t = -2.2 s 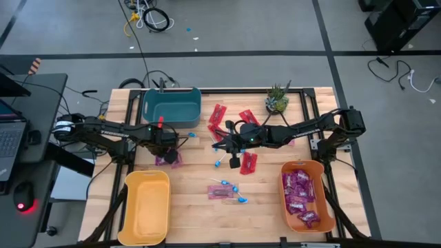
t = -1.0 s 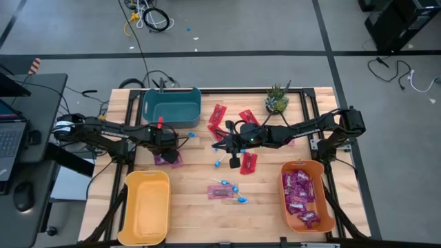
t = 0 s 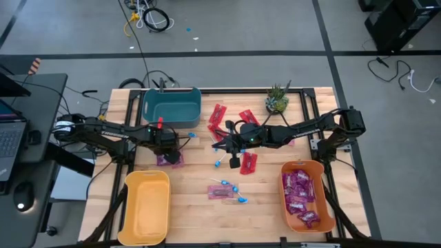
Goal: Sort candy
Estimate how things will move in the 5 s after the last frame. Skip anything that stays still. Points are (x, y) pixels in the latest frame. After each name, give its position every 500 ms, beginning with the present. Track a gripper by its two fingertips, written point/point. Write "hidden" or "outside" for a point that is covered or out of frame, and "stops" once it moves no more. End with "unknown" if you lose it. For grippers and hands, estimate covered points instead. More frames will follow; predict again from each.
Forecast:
purple candy packet: (163, 159) (162, 159) (162, 159) (162, 159) (163, 158) (163, 156) (168, 153) (183, 149) (198, 145) (224, 150) (244, 155)
robot's left gripper: (163, 150)/(171, 155) (165, 151)/(169, 153) (169, 151)/(169, 151) (169, 153)/(171, 155) (163, 149)/(169, 154) (163, 149)/(168, 153) (166, 149)/(166, 149) (167, 146)/(167, 146) (201, 142)/(201, 142) (232, 147)/(232, 148) (249, 154)/(249, 155)
robot's right gripper: (212, 147)/(212, 147) (212, 147)/(212, 147) (212, 147)/(212, 147) (212, 147)/(212, 147) (212, 147)/(212, 147) (212, 147)/(212, 147) (212, 147)/(212, 147) (219, 142)/(219, 142) (245, 151)/(245, 151) (266, 140)/(266, 140) (277, 124)/(277, 124)

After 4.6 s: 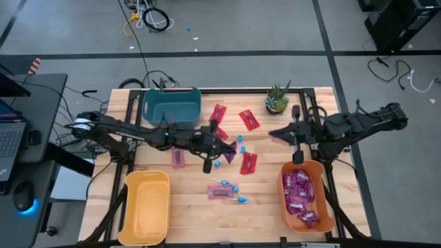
purple candy packet: (230, 152) (248, 156) (258, 147) (256, 129) (254, 126) (254, 128) (254, 130) (254, 130) (255, 129) (266, 128) (277, 141)
robot's left gripper: (236, 149)/(236, 150) (252, 155)/(252, 155) (261, 146)/(261, 146) (257, 124)/(257, 124) (257, 125)/(257, 126) (257, 131)/(257, 131) (257, 131)/(258, 132) (255, 126)/(258, 133) (251, 119)/(257, 130) (248, 121)/(255, 131) (248, 132)/(254, 143)
robot's right gripper: (269, 135)/(269, 135) (277, 128)/(277, 128) (277, 150)/(277, 150) (265, 147)/(265, 147) (259, 144)/(263, 138) (252, 138)/(259, 129) (255, 135)/(256, 133) (255, 134)/(255, 134) (256, 133)/(256, 133) (266, 131)/(266, 131) (279, 149)/(280, 148)

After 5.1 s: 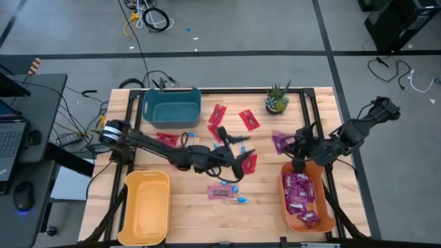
purple candy packet: (279, 144) (288, 164) (298, 173) (300, 187) (301, 201) (299, 215) (298, 221) stops
robot's left gripper: (251, 139)/(255, 151) (237, 161)/(233, 174) (219, 150)/(217, 164) (203, 128)/(204, 141) (200, 124)/(202, 137) (191, 117)/(194, 129) (174, 126)/(176, 138) (169, 135)/(170, 146) (174, 148)/(174, 159) (182, 160)/(180, 172) (188, 160)/(186, 172)
robot's right gripper: (282, 149)/(282, 149) (291, 168)/(291, 168) (304, 178)/(304, 178) (308, 211)/(308, 211) (312, 221)/(313, 218) (305, 215)/(306, 212) (279, 200)/(279, 196) (255, 176)/(255, 172) (248, 155)/(248, 151) (244, 158)/(245, 154) (248, 159)/(248, 155)

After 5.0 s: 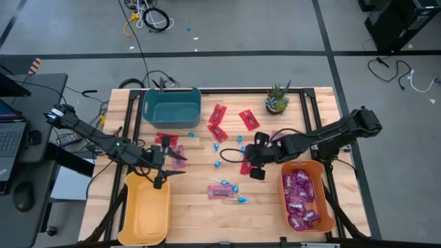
red candy packet: (249, 163) (249, 163) (249, 163) (249, 163) (249, 163) (249, 163) (249, 163) (245, 165) (226, 170) (204, 166) (188, 164)
robot's left gripper: (188, 160)/(186, 172) (188, 153)/(187, 165) (188, 152)/(187, 164) (188, 153)/(187, 164) (188, 153)/(187, 165) (188, 153)/(188, 165) (188, 153)/(188, 165) (188, 153)/(188, 165) (187, 153)/(187, 165) (174, 142)/(173, 154) (163, 132)/(161, 144)
robot's right gripper: (248, 159)/(248, 155) (250, 167)/(250, 163) (251, 173)/(251, 169) (251, 175)/(251, 168) (250, 175)/(250, 169) (251, 176)/(252, 170) (252, 175)/(252, 173) (251, 173)/(251, 173) (230, 174)/(230, 174) (208, 174)/(208, 174) (196, 170)/(196, 170)

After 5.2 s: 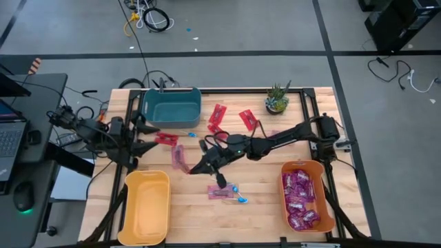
red candy packet: (183, 165) (175, 172) (167, 179) (163, 183) (165, 182) (166, 180) (165, 181) (160, 186) (155, 190) stops
robot's left gripper: (160, 130)/(158, 142) (151, 122)/(148, 134) stops
robot's right gripper: (189, 173)/(189, 173) (178, 181)/(178, 181) (168, 188)/(168, 188) (166, 186)/(166, 186) (167, 185)/(167, 185) (168, 184)/(168, 184) stops

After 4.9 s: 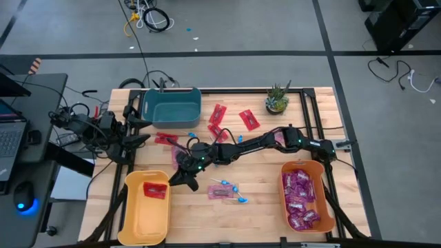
robot's right gripper: (169, 185)/(169, 182) (175, 185)/(174, 184) (177, 184)/(175, 182) (182, 175)/(179, 172) (197, 169)/(195, 165) (207, 173)/(206, 171) (220, 180)/(220, 178) (218, 187)/(217, 182) (219, 191)/(218, 183) stops

